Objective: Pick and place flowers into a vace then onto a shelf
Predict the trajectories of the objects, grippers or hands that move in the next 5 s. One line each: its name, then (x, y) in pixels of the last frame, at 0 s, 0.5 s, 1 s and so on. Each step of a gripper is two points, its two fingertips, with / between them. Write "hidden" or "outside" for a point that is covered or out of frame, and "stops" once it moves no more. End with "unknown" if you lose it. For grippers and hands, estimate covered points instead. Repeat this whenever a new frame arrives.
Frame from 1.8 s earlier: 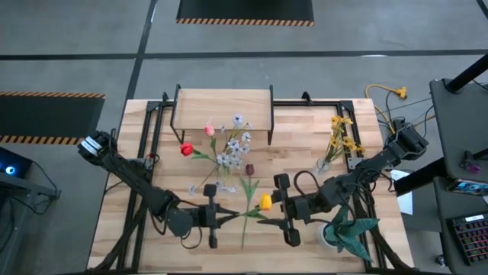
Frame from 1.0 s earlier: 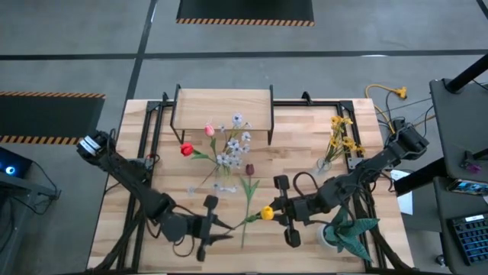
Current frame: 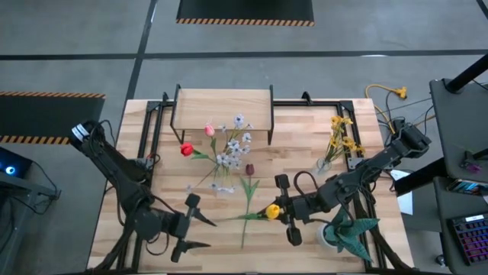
yellow tulip: (253, 215) (256, 213) (256, 213) (256, 213) (256, 213) (256, 212) (255, 211) (219, 210) (206, 215) (210, 223) (202, 194)
robot's left gripper: (216, 227)/(211, 245) (216, 227)/(210, 245) (230, 213)/(228, 231) (249, 217)/(248, 235) (261, 203)/(263, 221) (263, 201)/(264, 212) (260, 207)/(260, 208) (233, 201)/(233, 201) (219, 199)/(219, 199) (231, 236)/(231, 236) (214, 183)/(214, 183)
robot's right gripper: (257, 214)/(257, 214) (263, 213)/(263, 213) (262, 213)/(262, 213) (262, 213)/(262, 213) (264, 213)/(264, 213) (264, 213)/(264, 213) (266, 214)/(265, 210) (271, 215)/(268, 205) stops

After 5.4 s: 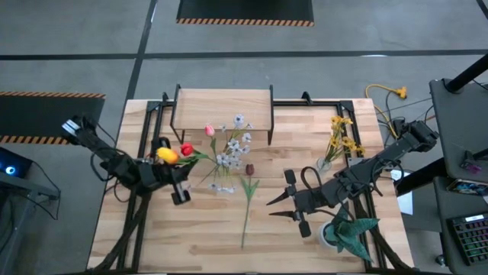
yellow tulip: (185, 160) (195, 151) (204, 141) (213, 144) (211, 141) (215, 149) (221, 153) (227, 157) (233, 158) (237, 157) (239, 156)
clear glass vase with mixed flowers: (225, 167) (225, 167) (226, 166) (234, 167) (235, 167) (236, 167) (238, 167) (241, 167) (243, 166) stops
robot's left gripper: (196, 158)/(196, 158) (204, 150)/(204, 150) (210, 139)/(210, 139) (218, 144)/(218, 144) (217, 140)/(217, 140) (221, 149)/(221, 149) (230, 154)/(230, 154) (234, 158)/(234, 158) stops
robot's right gripper: (269, 213)/(267, 206) (267, 205)/(266, 199) stops

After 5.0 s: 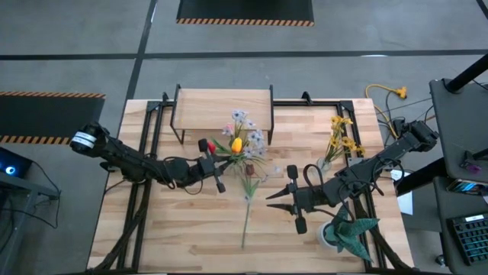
robot's left gripper: (237, 157)/(237, 157) (235, 153)/(239, 160) (225, 148)/(231, 162) (209, 154)/(212, 169) (213, 181)/(215, 195) (232, 199)/(236, 211) (243, 201)/(250, 212) (244, 197)/(252, 206) (243, 190)/(252, 198) stops
robot's right gripper: (267, 204)/(266, 199) (267, 204)/(266, 199) (267, 204)/(266, 199) (266, 203)/(266, 199) (267, 203)/(266, 199) (270, 202)/(269, 198) (290, 209)/(290, 206) (319, 198)/(318, 195) (323, 207)/(322, 204) (330, 211)/(328, 208) (331, 211)/(329, 208)

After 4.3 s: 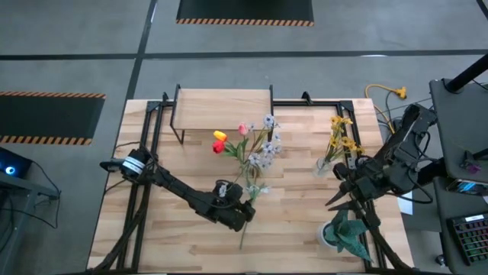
dark purple tulip: (251, 200) (251, 200) (251, 200) (251, 200) (250, 200) (245, 201) (237, 203) (240, 213) (246, 218) (250, 218) (252, 216)
robot's left gripper: (243, 191)/(252, 198) (244, 190)/(254, 196) (246, 190)/(256, 197) (247, 191)/(256, 198) (247, 192)/(254, 198) (246, 197)/(246, 198) (241, 201)/(241, 201) (241, 217)/(241, 217) (248, 218)/(248, 218) (254, 216)/(254, 216) (254, 215)/(254, 215)
robot's right gripper: (327, 210)/(325, 207) (331, 211)/(329, 208) (331, 211)/(329, 208) (331, 211)/(329, 208) (331, 211)/(329, 208) (329, 207)/(327, 204) (329, 207)/(328, 204) (329, 210)/(327, 207) (297, 213)/(296, 199) (292, 222)/(290, 204) (286, 229)/(283, 211)

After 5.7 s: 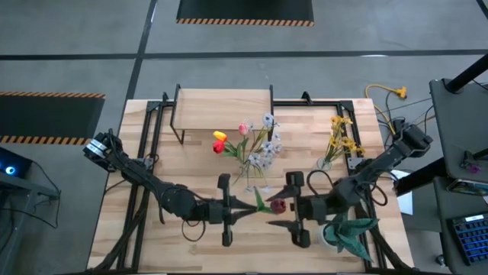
dark purple tulip: (255, 209) (255, 210) (257, 209) (268, 201) (301, 171) (319, 155) (326, 149) (331, 146) (333, 146) stops
robot's left gripper: (257, 208)/(257, 208) (257, 208)/(257, 208) (257, 208)/(257, 208) (253, 204)/(253, 216) (227, 194)/(226, 207) (202, 171)/(201, 184) (193, 162)/(194, 174) stops
robot's right gripper: (269, 222)/(267, 202) (262, 219)/(260, 204) (261, 209)/(261, 208) (269, 201)/(269, 201) (300, 171)/(300, 171) (323, 147)/(323, 147) (325, 141)/(325, 141) (328, 139)/(328, 139) (331, 139)/(331, 139) (334, 139)/(334, 139) (335, 139)/(335, 139)

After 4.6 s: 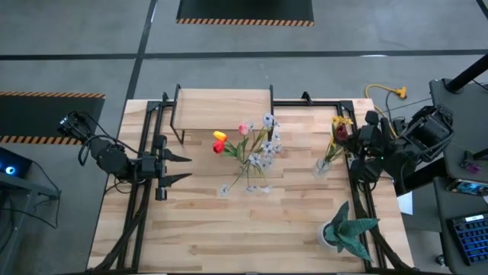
dark purple tulip: (334, 146) (337, 145) (336, 145) (334, 146) (332, 149) (329, 152) (327, 155) (326, 156) stops
robot's right gripper: (334, 140)/(334, 140) (336, 138)/(336, 138) (336, 139)/(336, 139) (335, 137)/(335, 137) (331, 138)/(331, 138) (328, 143)/(328, 143) (325, 148)/(325, 148) (324, 151)/(324, 151) (322, 158)/(326, 151) (327, 162)/(331, 151) (342, 190)/(340, 180)

